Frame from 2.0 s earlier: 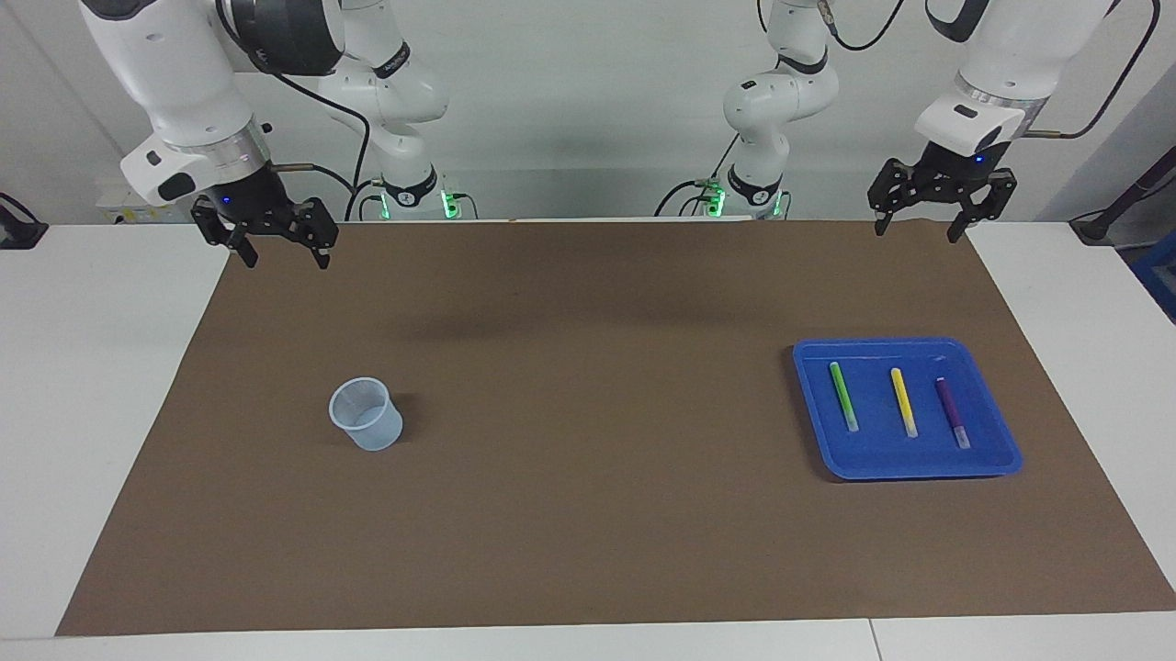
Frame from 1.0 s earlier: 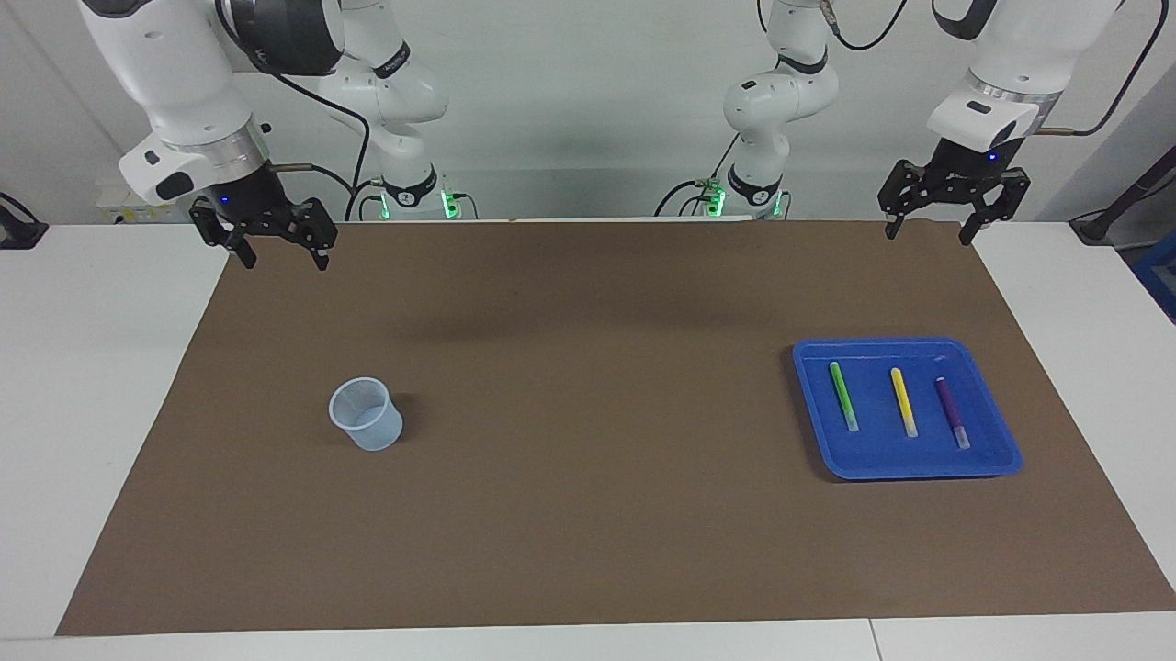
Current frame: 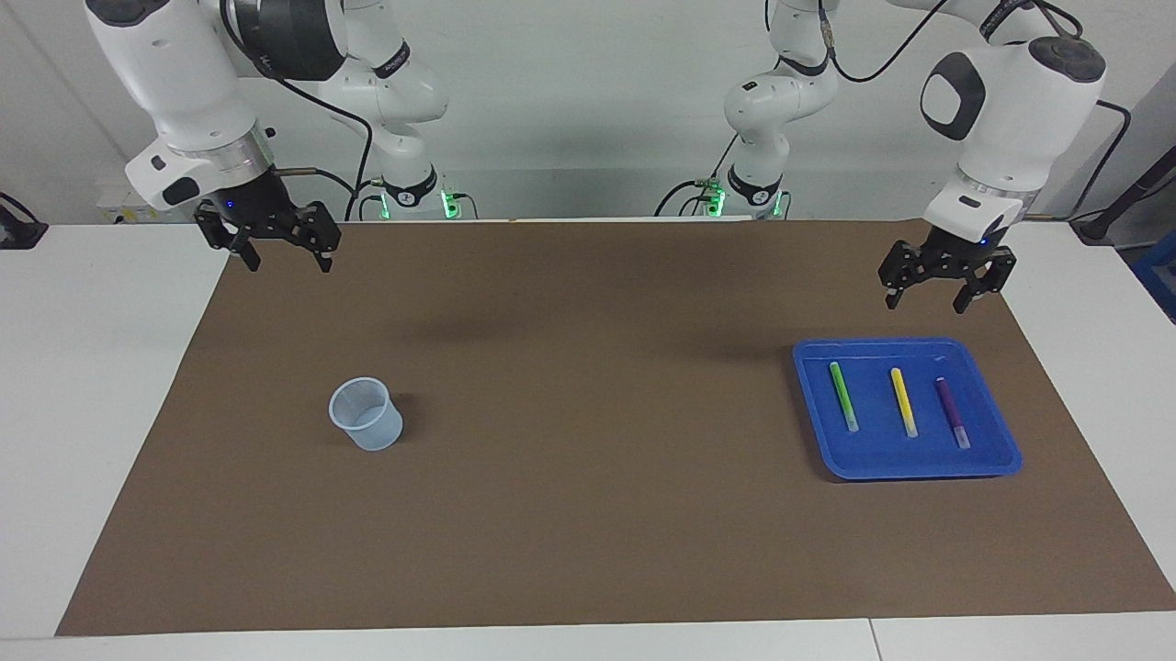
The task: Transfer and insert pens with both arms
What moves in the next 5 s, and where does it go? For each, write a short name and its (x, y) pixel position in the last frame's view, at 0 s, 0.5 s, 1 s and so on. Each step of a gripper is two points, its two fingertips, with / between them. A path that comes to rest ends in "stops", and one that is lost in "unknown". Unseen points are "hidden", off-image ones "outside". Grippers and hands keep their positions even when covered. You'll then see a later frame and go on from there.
robot's left gripper: (894, 305)/(957, 308) (876, 346)/(933, 351) (870, 369)/(925, 374) (855, 395)/(905, 401) (851, 396)/(899, 402) (849, 397)/(895, 403) (846, 398)/(891, 403) (838, 401)/(878, 405) (838, 402)/(874, 405) (838, 401)/(868, 404) (841, 404)/(863, 407)
robot's right gripper: (258, 266)/(325, 267) (268, 266)/(335, 266) (271, 259)/(337, 259) (276, 258)/(342, 258) (293, 263)/(358, 261) (301, 278)/(365, 274) stops

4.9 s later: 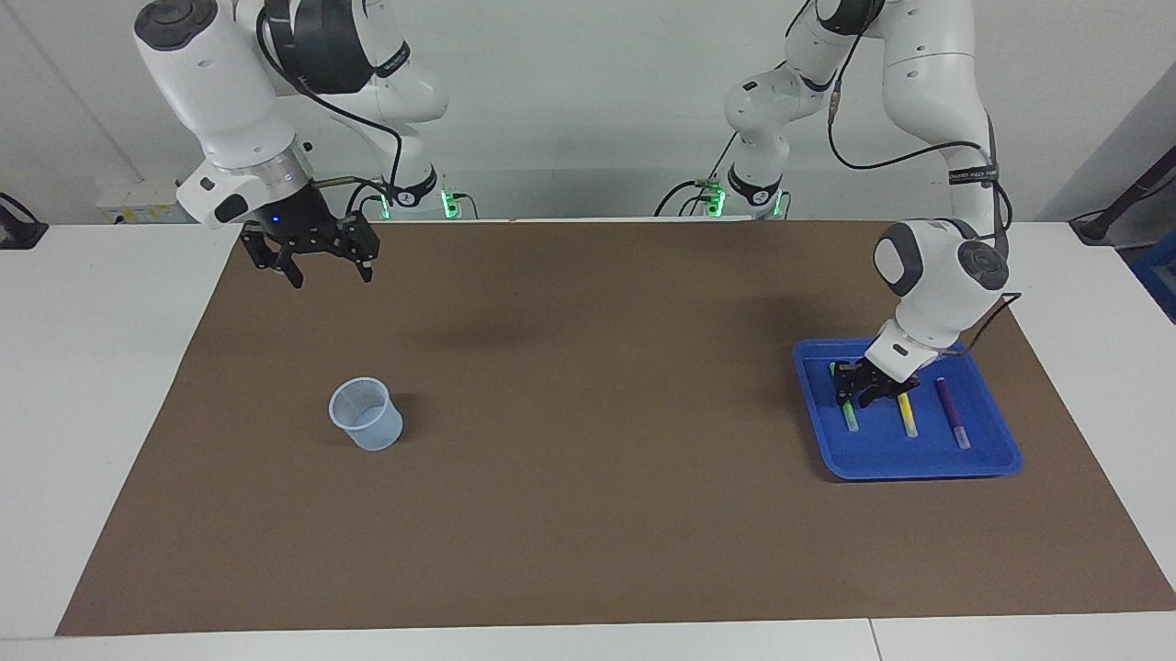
green pen: (843, 397) (844, 397) (845, 397) (845, 397) (845, 397) (848, 396) (852, 393) (844, 386) (796, 363) (753, 348) (698, 337)
robot's left gripper: (841, 403)/(862, 405) (841, 405)/(862, 407) (847, 407)/(856, 408) (849, 407)/(855, 407) (839, 405)/(865, 407) (842, 408)/(855, 409) (848, 405)/(857, 406) (853, 388)/(861, 388) (800, 370)/(805, 365) (754, 362)/(756, 355) (696, 348)/(697, 339)
robot's right gripper: (302, 283)/(366, 277) (302, 283)/(366, 277) (302, 283)/(366, 277) (302, 283)/(366, 277) (302, 283)/(366, 277) (302, 283)/(366, 277) (302, 283)/(366, 277) (304, 283)/(368, 277) (319, 280)/(383, 273) (348, 273)/(409, 268) (408, 254)/(456, 256)

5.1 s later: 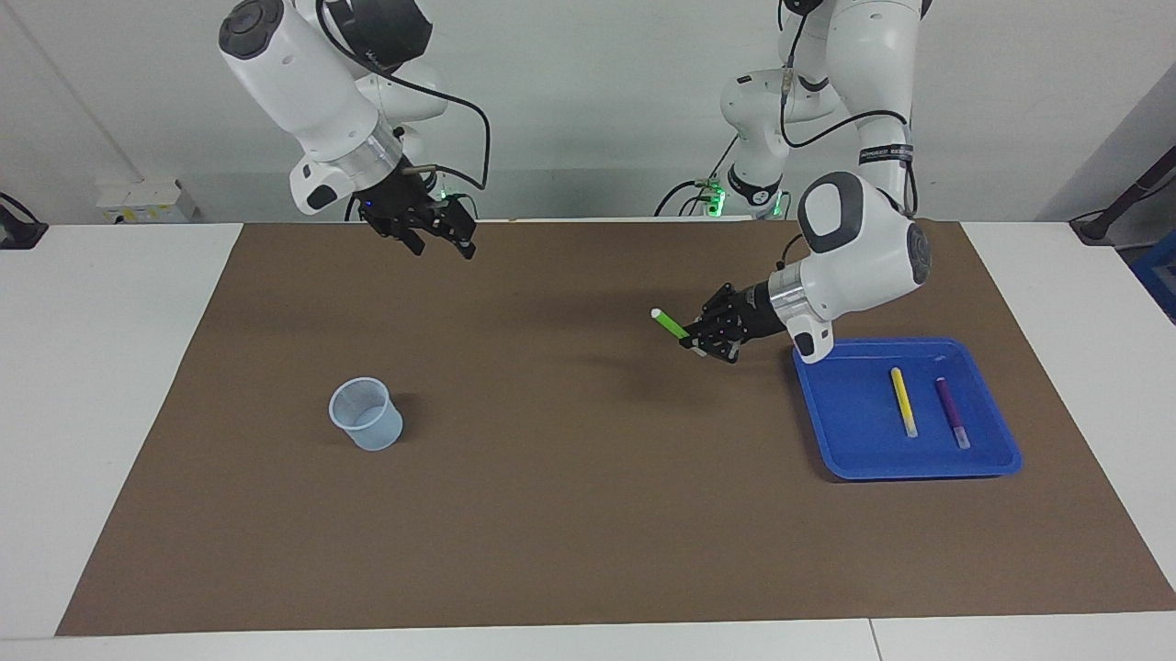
green pen: (678, 332) (634, 329) (629, 329) (616, 319) (609, 315) (606, 313) (605, 312) (605, 312) (601, 313) (592, 316) (588, 316)
robot's left gripper: (687, 346)/(688, 338) (637, 343)/(637, 334) (630, 338)/(630, 329) (624, 334)/(625, 325) (614, 329)/(615, 320) (612, 327)/(612, 318) (611, 327)/(612, 318) (611, 327)/(612, 318) (610, 327)/(611, 319) (613, 337)/(615, 303) (646, 342)/(660, 304)
robot's right gripper: (420, 251)/(467, 254) (511, 247)/(556, 250) (519, 262)/(564, 262) (539, 283)/(584, 276) (560, 301)/(604, 292) (572, 301)/(611, 292) (577, 304)/(606, 296) (588, 302)/(599, 299) (588, 303)/(599, 300) (578, 309)/(590, 306) (541, 300)/(552, 297)

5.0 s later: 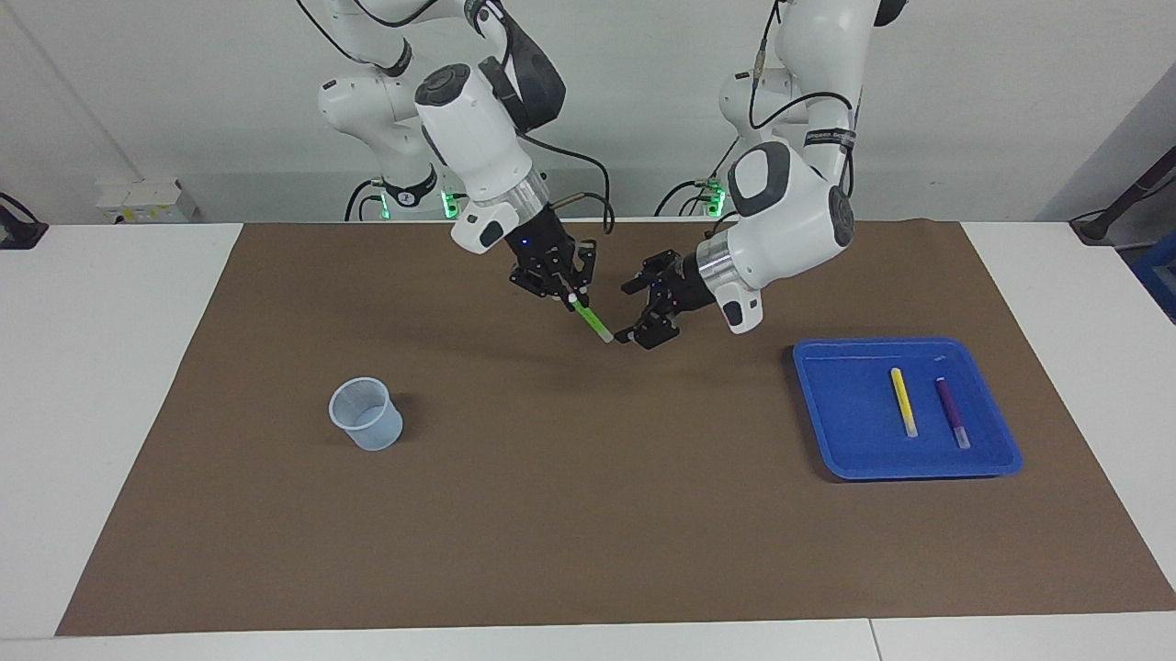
green pen: (588, 316) (434, 301) (389, 305) (359, 347) (337, 384) (343, 388) (351, 396) (365, 424) stops
robot's left gripper: (648, 342)/(663, 305) (719, 348)/(751, 326) (784, 362)/(830, 357) (857, 379)/(913, 381) (883, 399)/(940, 400) (898, 417)/(955, 418) (902, 428)/(957, 431) (905, 416)/(956, 417) (899, 414)/(944, 415) (894, 413)/(934, 415) (892, 412)/(929, 414)
robot's right gripper: (537, 300)/(549, 296) (417, 289)/(430, 286) (322, 314)/(335, 309) (321, 348)/(335, 343) (319, 370)/(333, 366) (328, 374)/(340, 370) (322, 376)/(355, 366) (305, 371)/(367, 353) (308, 327)/(370, 308) (330, 296)/(392, 275) (348, 285)/(407, 261)

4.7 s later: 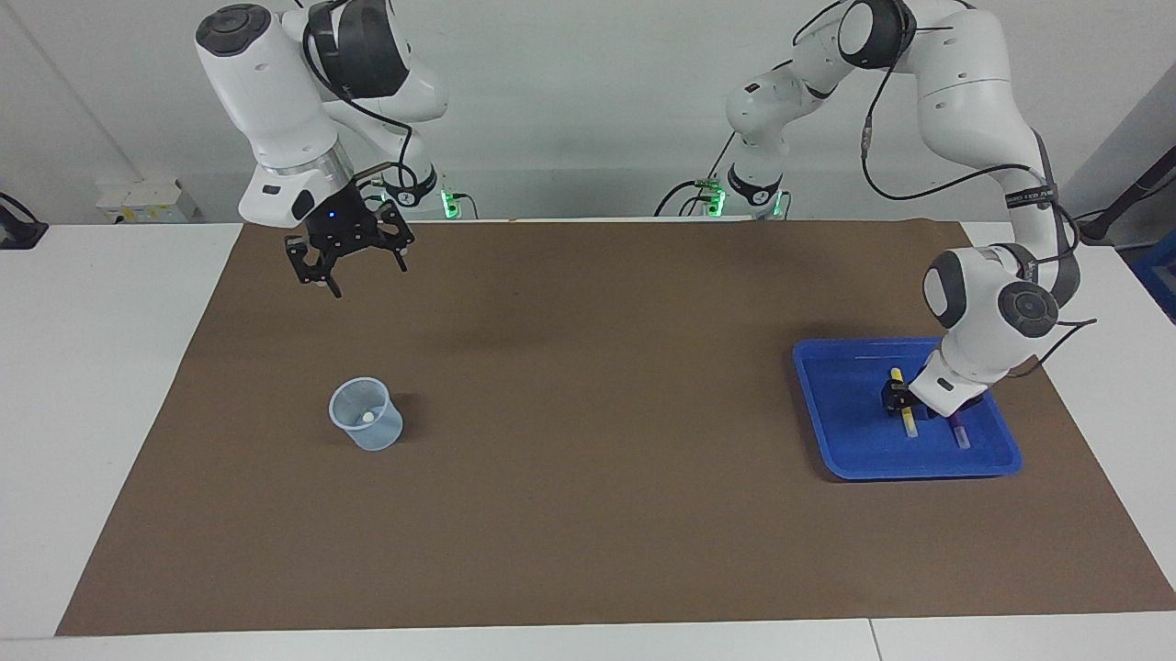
yellow pen: (904, 402) (904, 402) (904, 402) (904, 402) (900, 401) (896, 400) (872, 388) (835, 370) (741, 350) (691, 340) (650, 329)
robot's left gripper: (893, 413)/(930, 414) (893, 412)/(928, 413) (893, 413)/(923, 414) (893, 413)/(919, 414) (900, 413)/(910, 414) (893, 412)/(902, 412) (891, 405)/(900, 405) (840, 385)/(848, 383) (752, 366)/(757, 360) (699, 355)/(701, 347) (658, 343)/(659, 334)
robot's right gripper: (340, 293)/(400, 269) (382, 279)/(440, 254) (397, 275)/(455, 252) (389, 278)/(448, 255) (388, 278)/(447, 256) (391, 277)/(450, 255) (389, 278)/(448, 255) (388, 277)/(448, 256) (410, 269)/(468, 253) (466, 251)/(520, 245) (494, 262)/(541, 257)

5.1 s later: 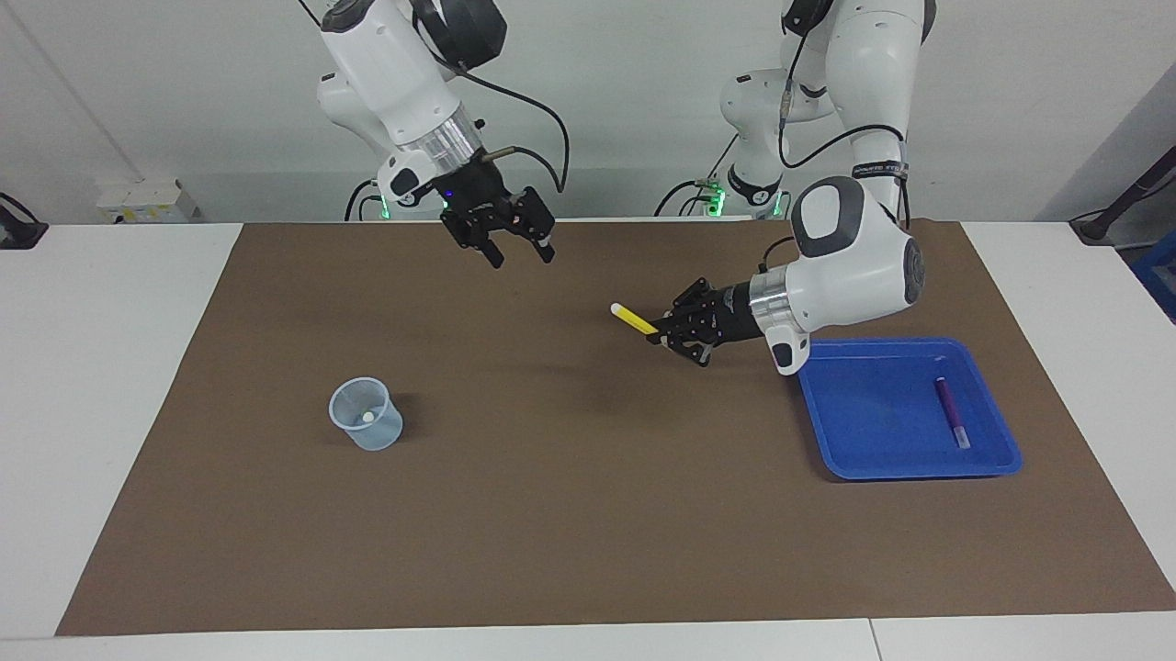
yellow pen: (643, 327) (618, 320) (610, 316) (592, 312) (593, 312) (594, 312) (577, 311) (506, 298) (439, 305) (373, 320) (350, 353)
robot's left gripper: (651, 341)/(652, 331) (621, 333)/(622, 323) (614, 327)/(615, 317) (599, 326)/(600, 316) (601, 327)/(601, 317) (601, 327)/(601, 317) (608, 339)/(611, 290) (636, 333)/(646, 287) (656, 323)/(682, 291) (685, 324)/(716, 296) (791, 349)/(834, 343)
robot's right gripper: (504, 265)/(551, 259) (535, 279)/(573, 274) (544, 298)/(581, 291) (563, 306)/(597, 299) (573, 307)/(586, 304) (575, 307)/(585, 305) (569, 307)/(580, 304) (500, 298)/(511, 293) (434, 303)/(445, 298) (350, 325)/(363, 320) (335, 351)/(348, 346)

